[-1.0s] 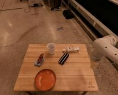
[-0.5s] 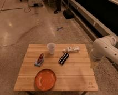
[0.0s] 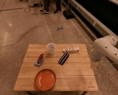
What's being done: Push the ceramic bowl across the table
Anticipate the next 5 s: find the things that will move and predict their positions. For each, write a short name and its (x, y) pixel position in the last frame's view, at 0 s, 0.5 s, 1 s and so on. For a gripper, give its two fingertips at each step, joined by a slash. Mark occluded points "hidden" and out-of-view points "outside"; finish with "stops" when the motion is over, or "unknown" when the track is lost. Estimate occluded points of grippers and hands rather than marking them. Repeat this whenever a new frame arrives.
robot's right gripper: (90, 67)/(87, 56) (90, 67)/(87, 56) (86, 68)/(83, 57) (81, 71)/(77, 61) (74, 77)/(69, 66) (67, 80)/(61, 70) (61, 82)/(56, 72) (58, 84)/(53, 74) (57, 84)/(52, 74) (57, 83)/(52, 74) (57, 82)/(52, 73)

